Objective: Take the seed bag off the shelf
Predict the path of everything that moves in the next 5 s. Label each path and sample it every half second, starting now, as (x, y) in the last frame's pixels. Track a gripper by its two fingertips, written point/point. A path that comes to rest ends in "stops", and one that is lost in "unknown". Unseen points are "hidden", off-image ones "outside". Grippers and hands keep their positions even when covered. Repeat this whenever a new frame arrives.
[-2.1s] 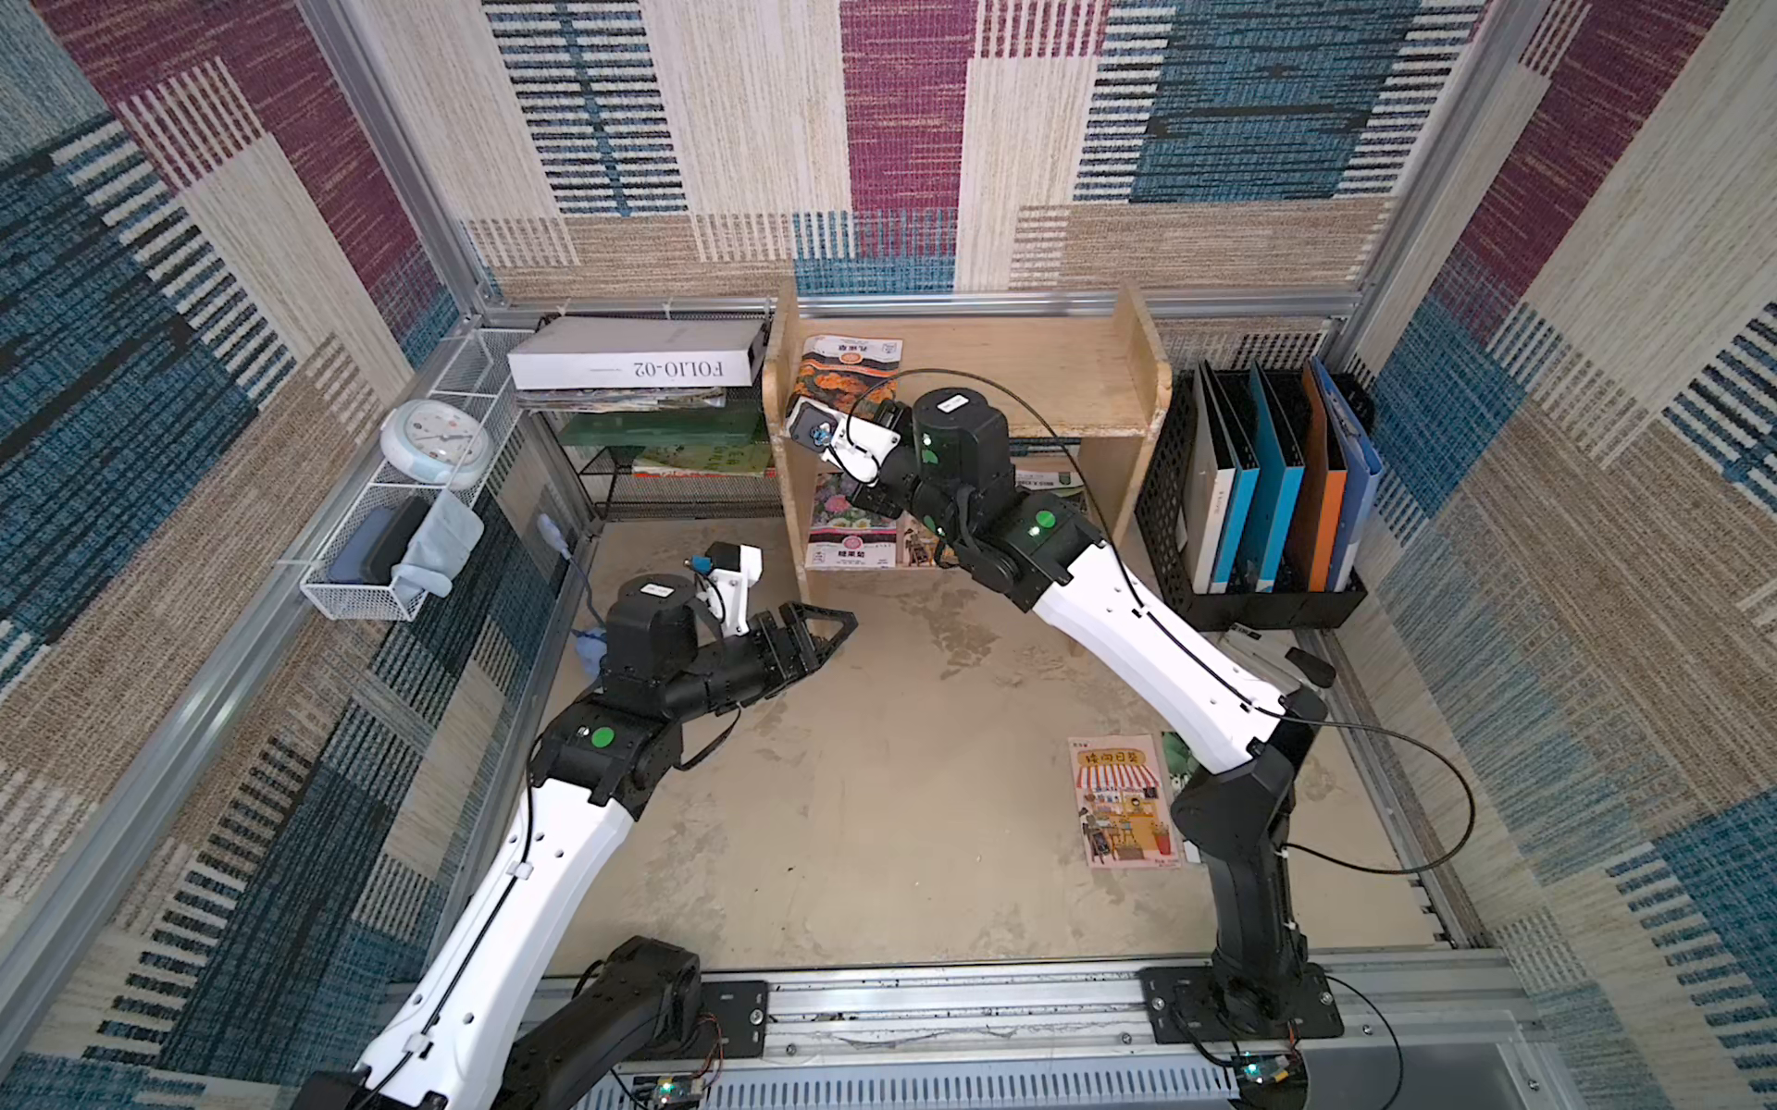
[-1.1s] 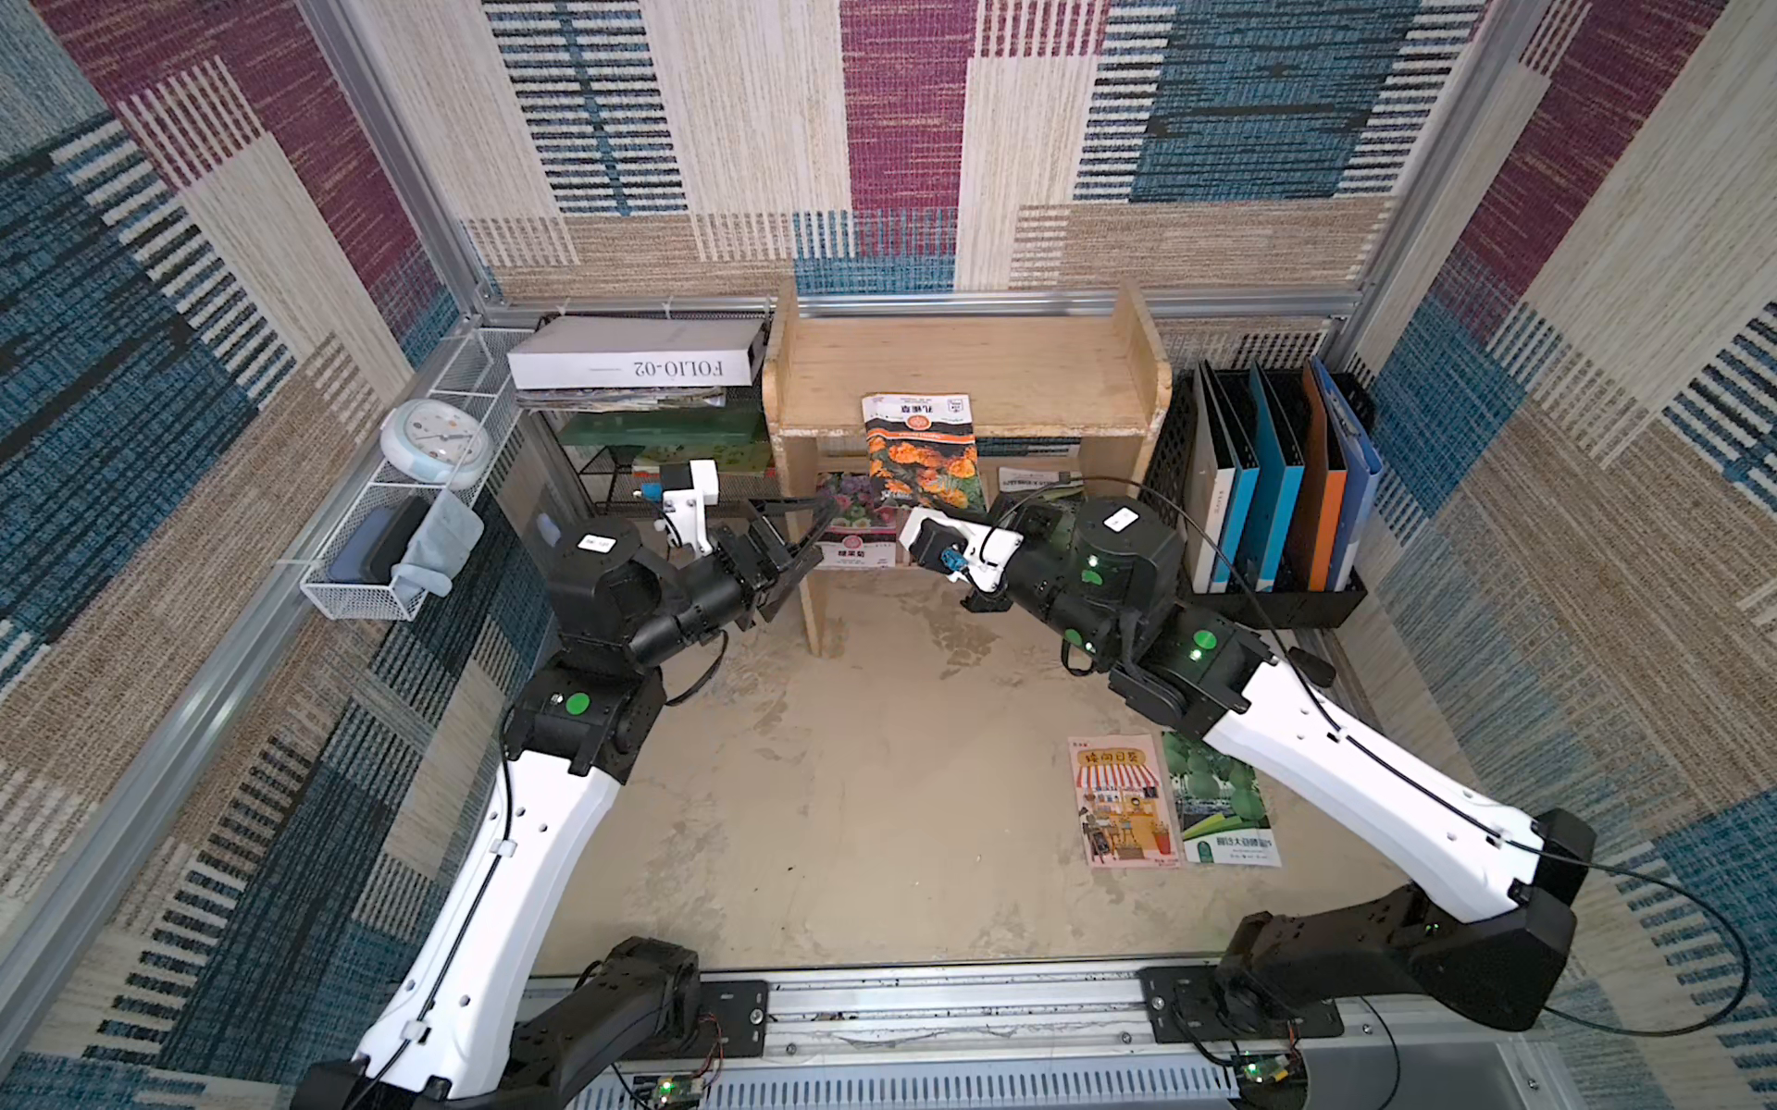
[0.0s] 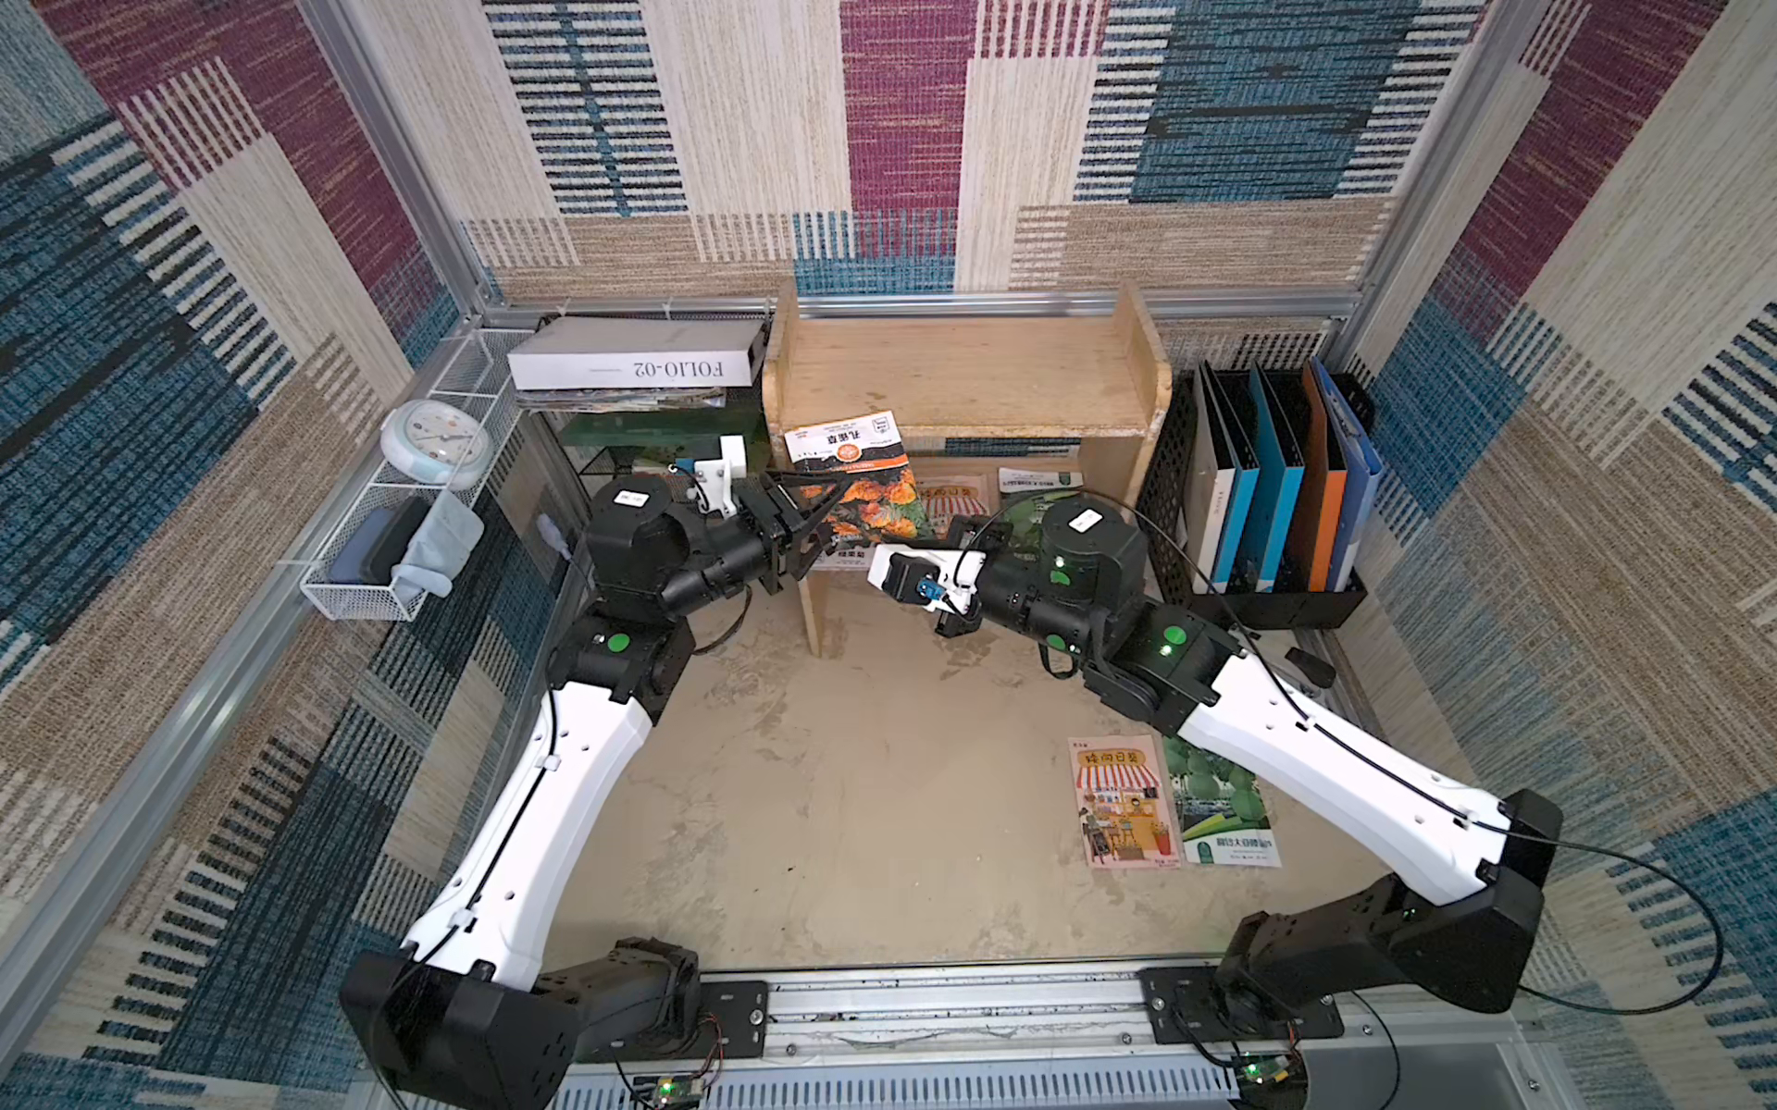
orange marigold seed bag: (855, 480) (847, 491) (845, 516) (879, 602) (974, 747) (1010, 796) (1034, 809) stops
robot's left gripper: (843, 512)/(848, 479) (844, 503)/(845, 493) (839, 507)/(840, 505) (849, 593)/(850, 591) (971, 764)/(973, 763) (1005, 795)/(1007, 795) (1029, 809)/(1031, 809) (1032, 804)/(1035, 804) (1020, 804)/(1031, 803) (1011, 798)/(1053, 794) (980, 793)/(1030, 794)
robot's right gripper: (884, 543)/(885, 539) (877, 558)/(878, 554) (883, 580)/(896, 539) (998, 634)/(1029, 588) (1033, 637)/(1074, 608) (1032, 666)/(1072, 643) (1043, 684)/(1083, 662) stops

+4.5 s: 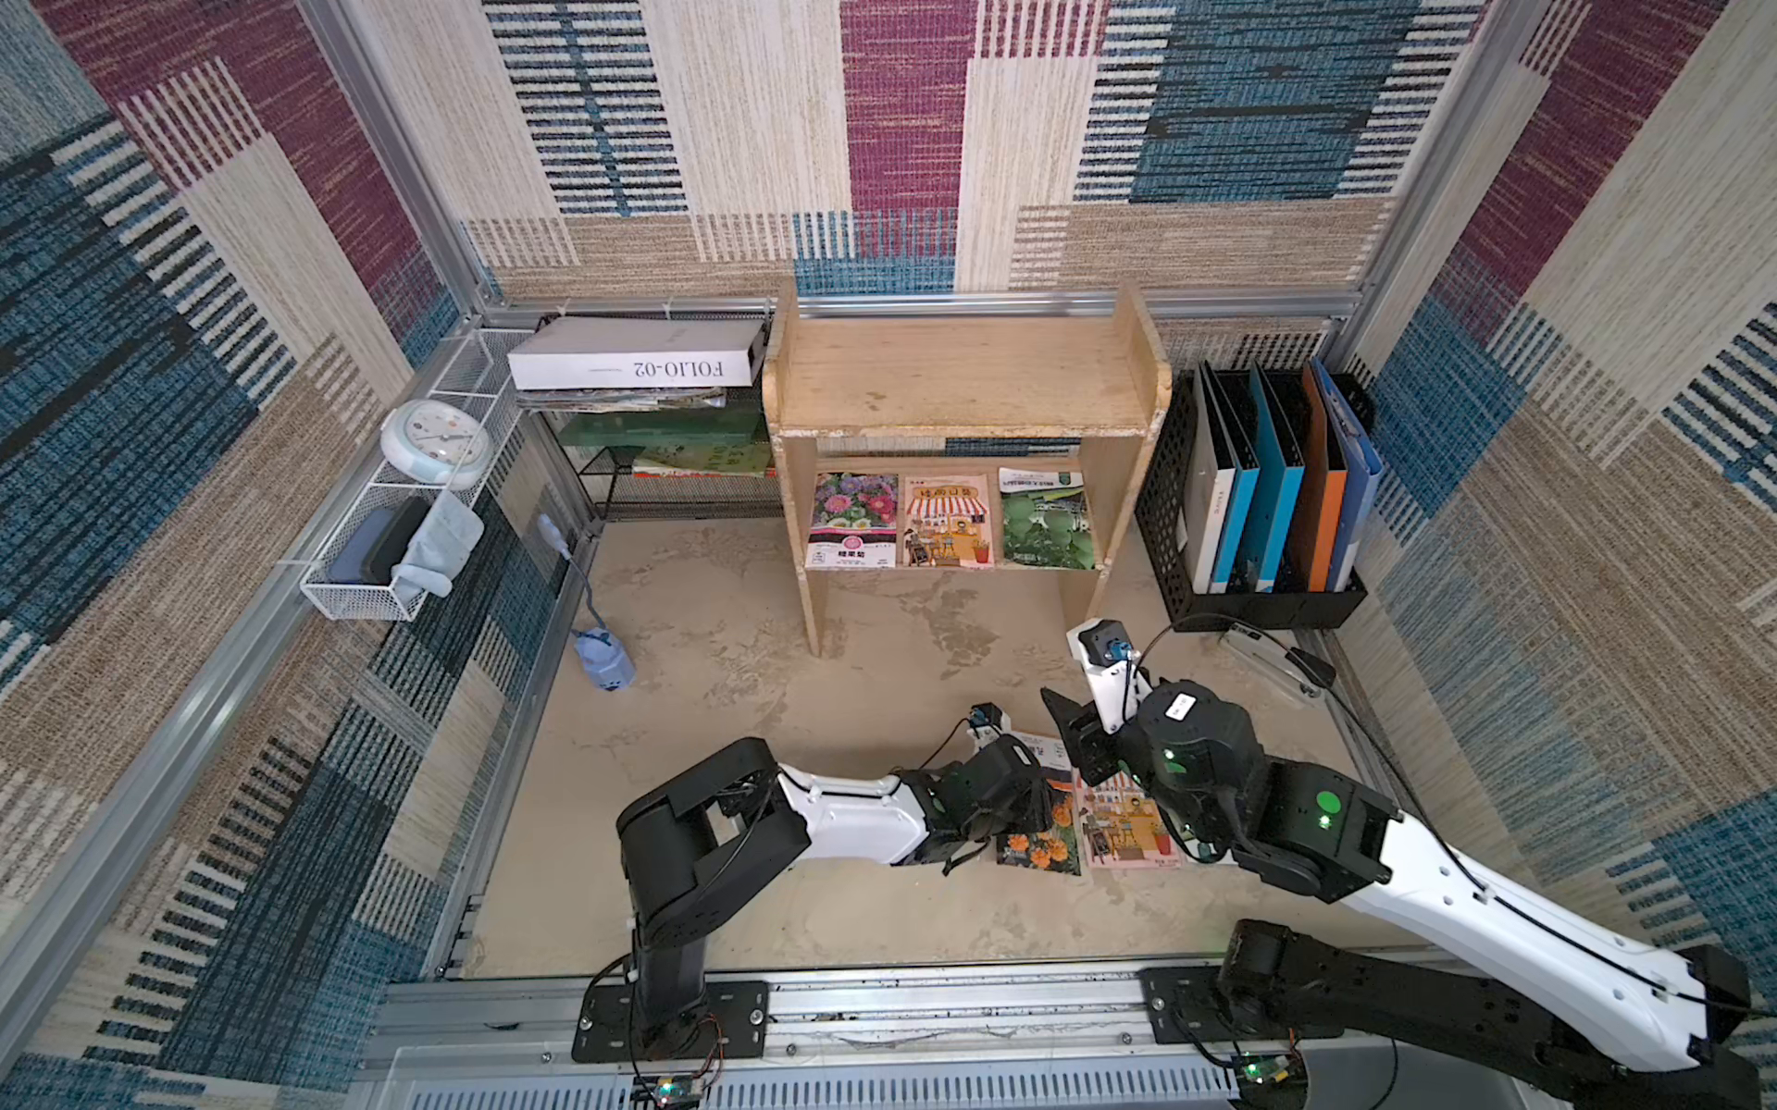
robot's left gripper: (1009, 798)/(1053, 795) (978, 791)/(1029, 792) (929, 761)/(978, 760) (921, 710)/(954, 698) stops
robot's right gripper: (1045, 692)/(1085, 669) (1049, 690)/(1090, 668) (1061, 648)/(1102, 622) (1020, 604)/(1055, 568) (1018, 573)/(1049, 535) (1023, 573)/(1052, 538) (1030, 572)/(1052, 544) (1043, 576)/(1056, 561) (1035, 582)/(1058, 555) stops

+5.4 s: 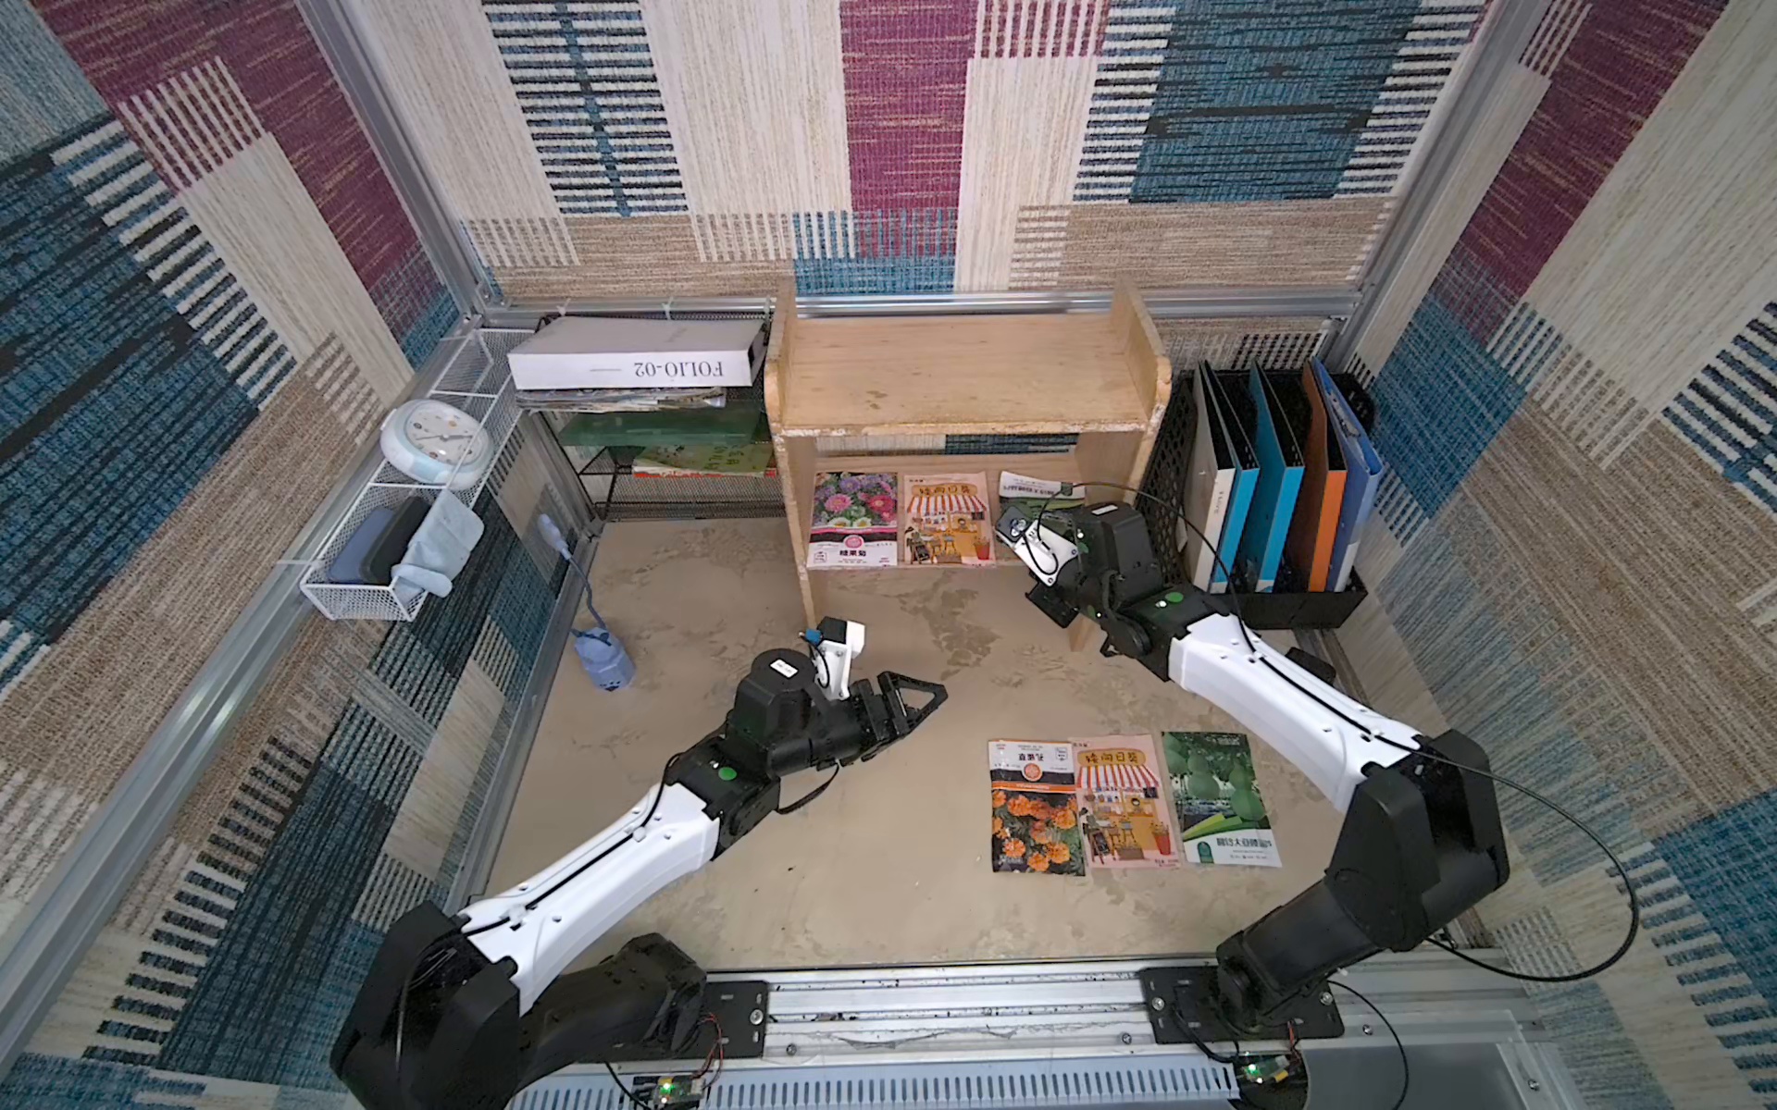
green vegetable seed bag: (1044, 519) (1038, 533) (1033, 558) (1013, 566) (1019, 572) (1024, 569) (1037, 566) (1031, 545) (952, 635) (947, 781) (935, 794)
robot's left gripper: (916, 713)/(944, 694) (921, 698)/(948, 677) (949, 650)/(970, 615) (994, 598)/(1009, 557) (1007, 596)/(1027, 553) (1019, 581)/(1026, 567) (1025, 575)/(1026, 572) (1015, 550)/(1016, 548) (935, 633)/(937, 632) (931, 789)/(933, 787) (923, 795)/(925, 794)
robot's right gripper: (1034, 562)/(1040, 556) (1035, 575)/(1037, 572) (1043, 604)/(1045, 600) (1036, 607)/(1039, 604) (1036, 607)/(1040, 603) (1036, 615)/(1039, 611) (1032, 628)/(1052, 601) (1045, 670)/(1079, 631) (1092, 687)/(1135, 659) (1067, 690)/(1111, 670) (1045, 697)/(1087, 679)

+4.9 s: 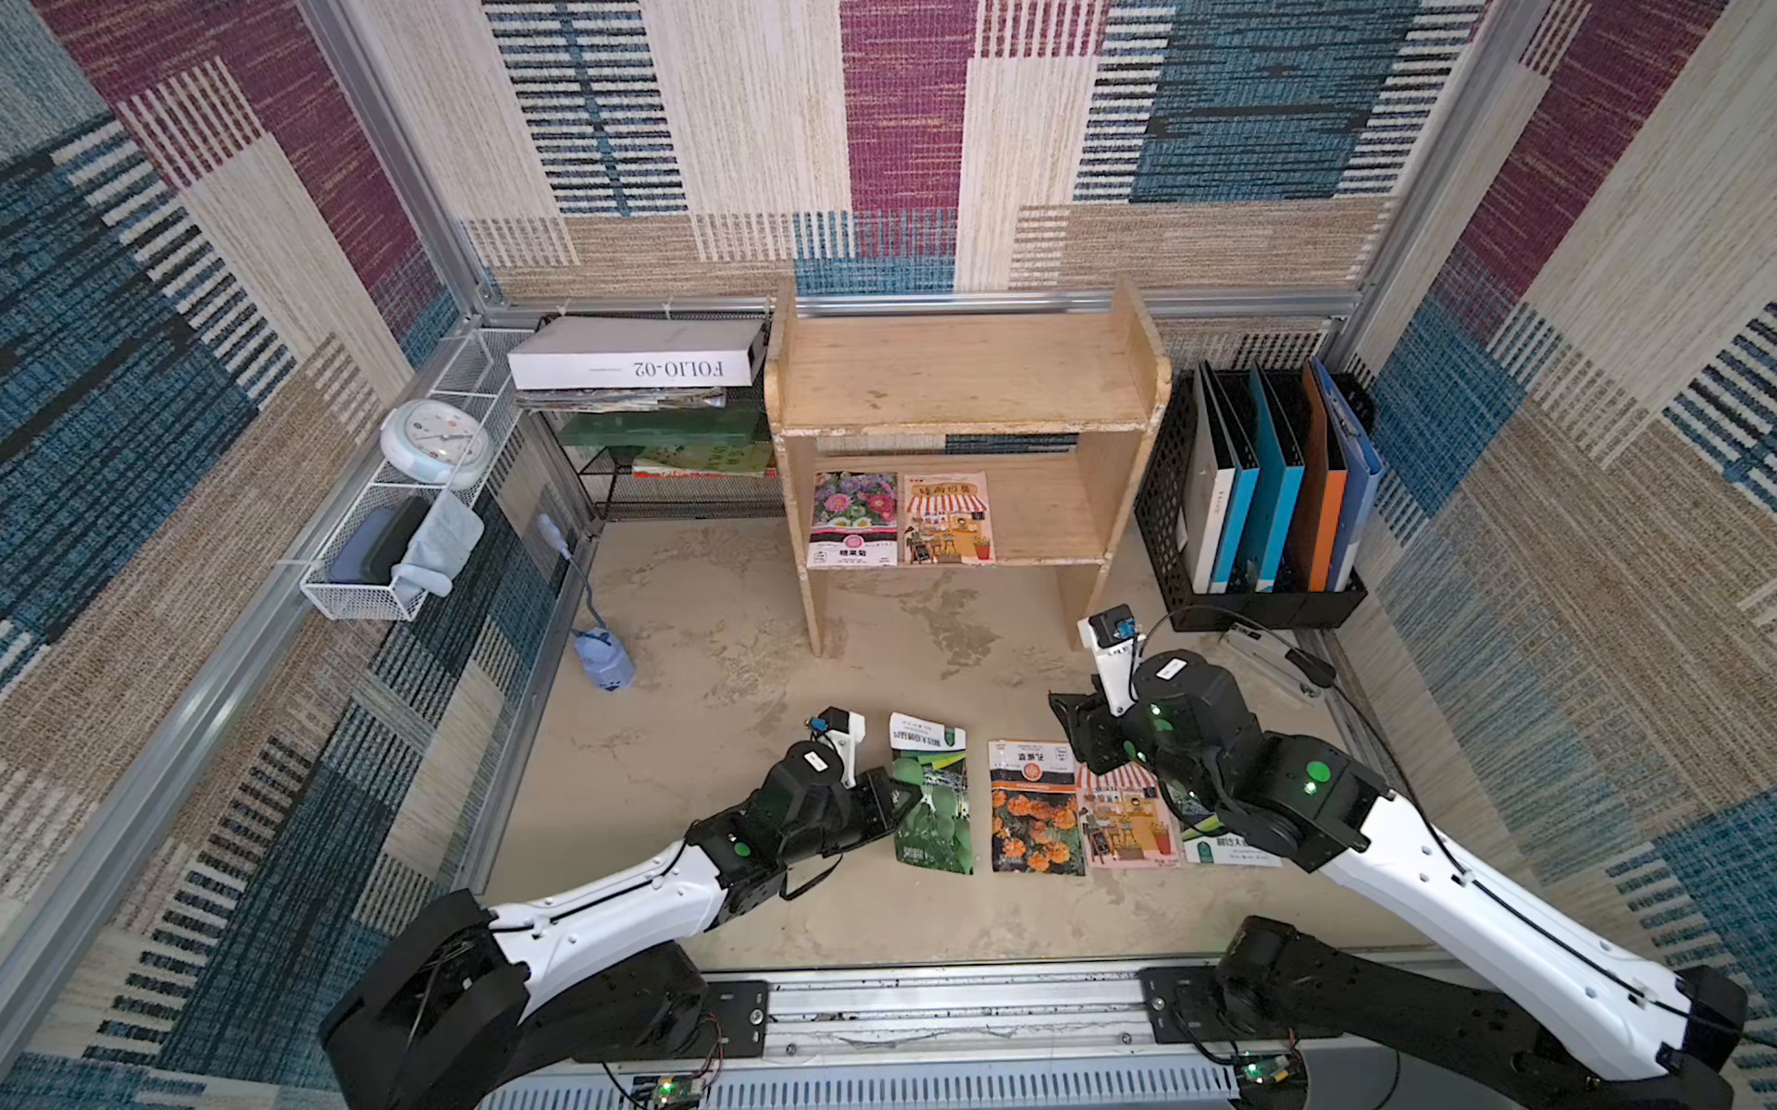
robot's left gripper: (918, 794)/(920, 794) (936, 796)/(938, 795) (937, 796)/(939, 795) (937, 804)/(940, 803) (908, 813)/(938, 802) (878, 796)/(922, 783) (860, 751)/(902, 739) (875, 726)/(904, 707) stops
robot's right gripper: (1052, 698)/(1093, 680) (1040, 695)/(1081, 677) (1038, 698)/(1078, 680) (1036, 701)/(1076, 682) (1030, 702)/(1070, 684) (1025, 695)/(1064, 675) (984, 629)/(1008, 590) (955, 572)/(971, 535) (943, 582)/(956, 546) (942, 571)/(952, 543) (947, 556)/(947, 554)

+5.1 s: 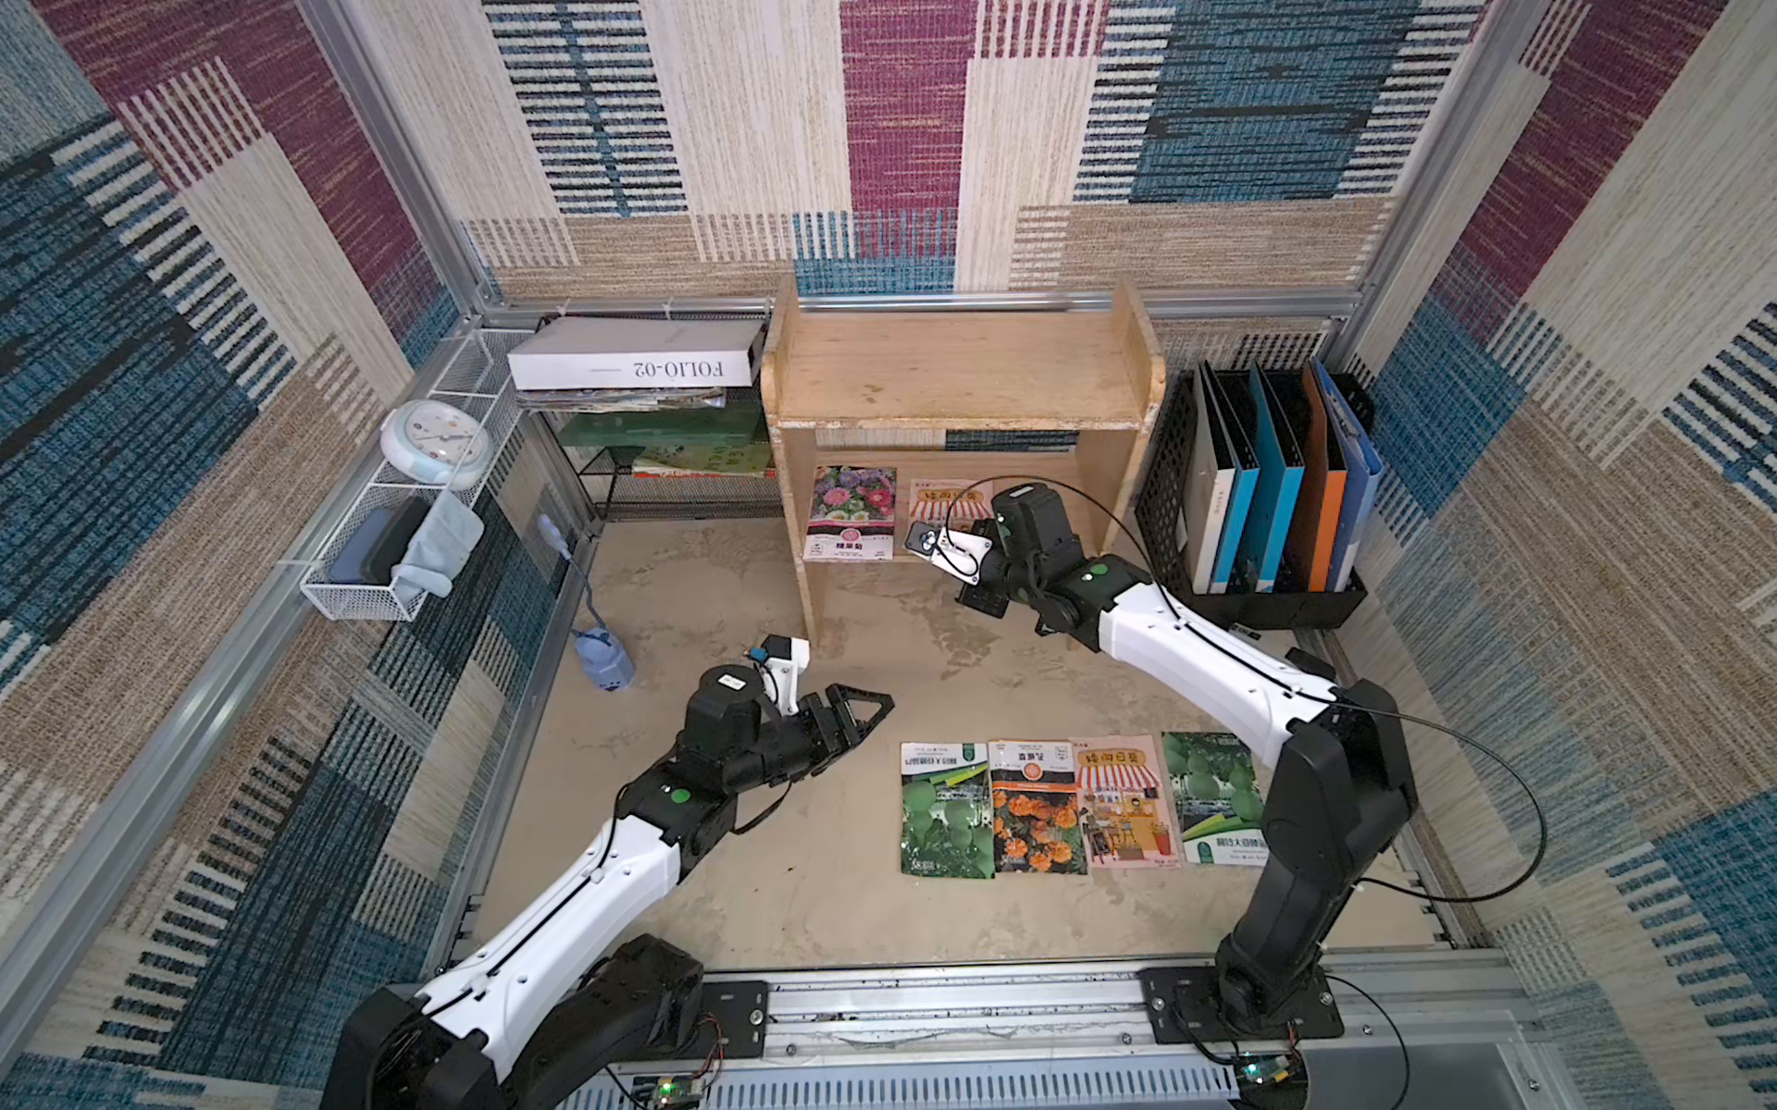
pink seed bag with striped awning: (952, 524) (970, 549) (966, 569) (950, 583) (941, 588) (944, 594) (914, 637) (876, 746) (853, 804) (850, 797) (850, 788)
robot's left gripper: (862, 725)/(891, 703) (866, 689)/(891, 660) (898, 626)/(918, 589) (920, 614)/(939, 576) (935, 589)/(937, 584) (934, 590)/(935, 589) (914, 609)/(916, 607) (857, 758)/(859, 757) (843, 793)/(845, 792) stops
robot's right gripper: (951, 559)/(951, 556) (967, 586)/(968, 583) (969, 603)/(969, 600) (959, 614)/(960, 611) (955, 628)/(956, 625) (956, 648)/(968, 617) (990, 706)/(1010, 663) (990, 726)/(1012, 685) (982, 747)/(1001, 706) stops

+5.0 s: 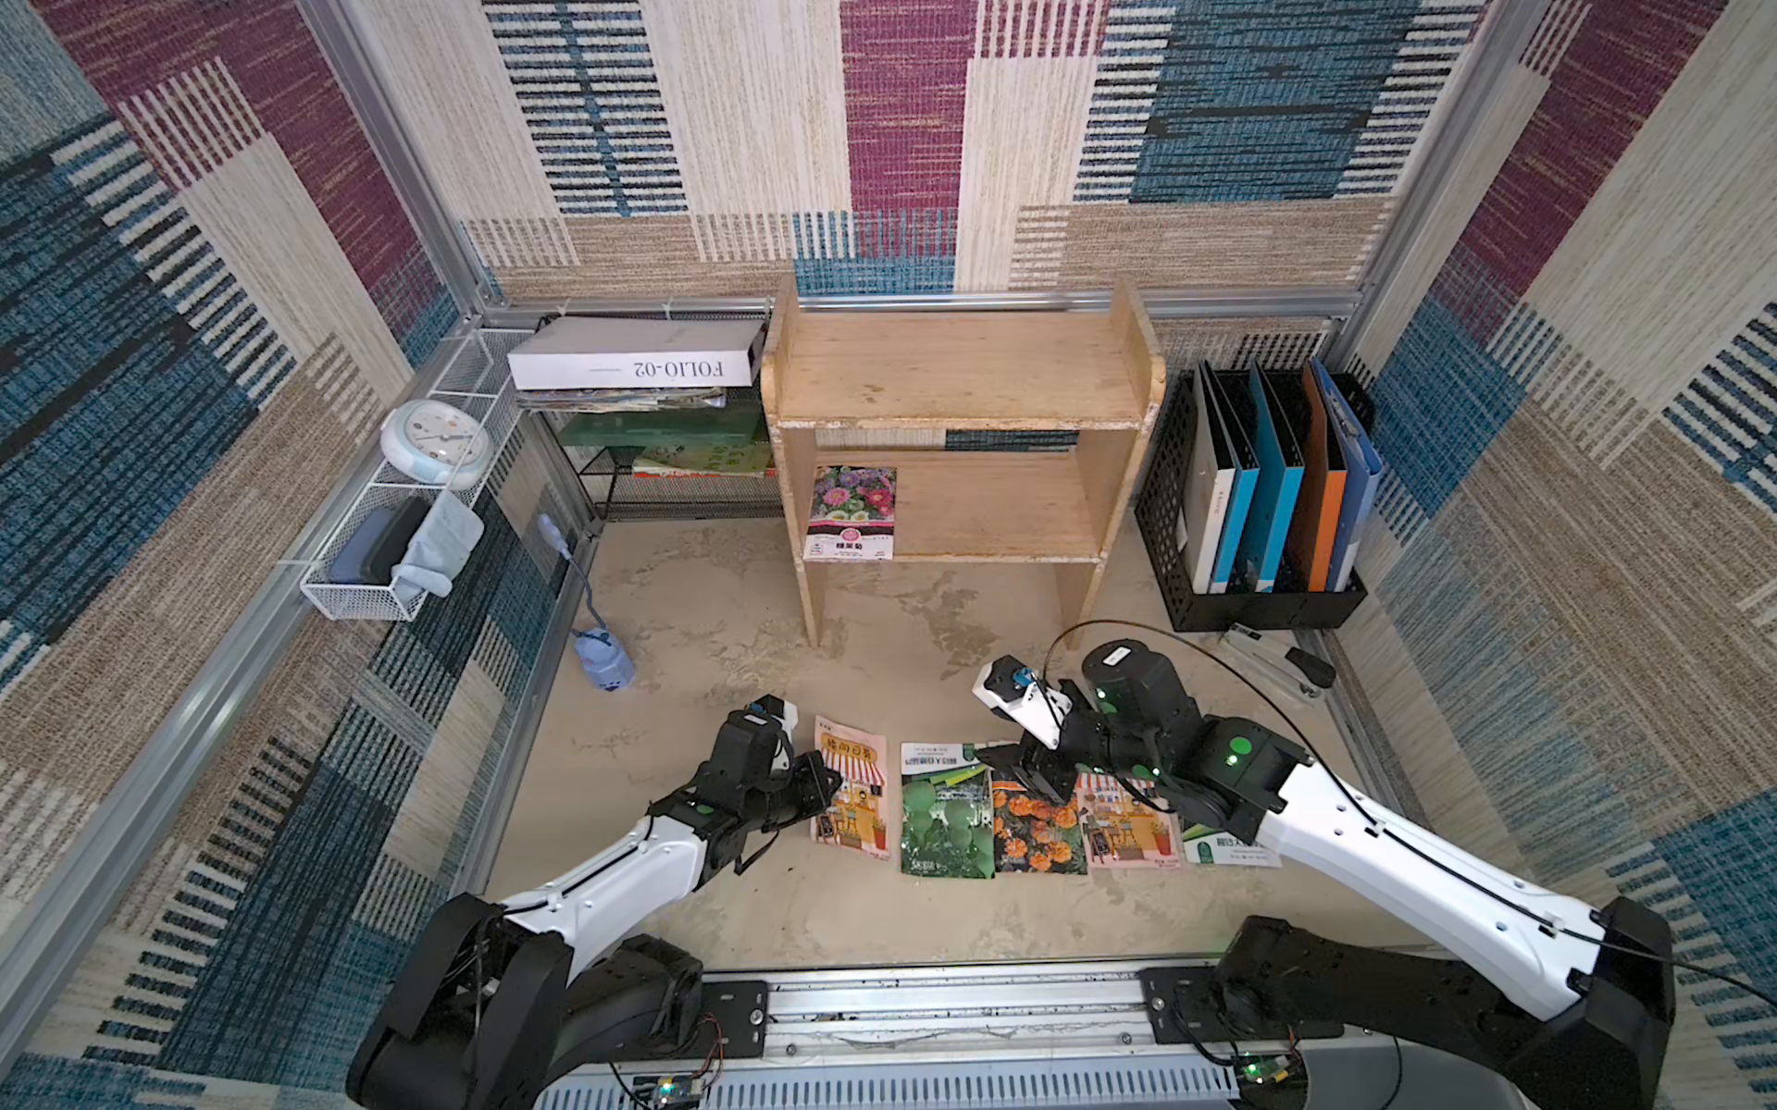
purple flower seed bag: (850, 513) (850, 513) (850, 513) (850, 513) (850, 513) (850, 513) (850, 513) (860, 526) (877, 549) (891, 568) (883, 585)
robot's left gripper: (837, 781)/(840, 780) (822, 794)/(847, 784) (796, 786)/(838, 771) (796, 761)/(838, 746) (823, 736)/(858, 721) (816, 741)/(849, 723) (814, 743)/(848, 725) (813, 740)/(845, 723) (806, 698)/(839, 674) (825, 636)/(848, 601) (844, 607)/(868, 571)
robot's right gripper: (976, 754)/(994, 713) (976, 755)/(993, 714) (972, 748)/(990, 707) (923, 662)/(936, 619) (861, 583)/(867, 543) (857, 582)/(862, 544) (857, 567)/(860, 544) (862, 565)/(863, 562) (898, 591)/(898, 588) (909, 613)/(909, 610) (889, 633)/(889, 630)

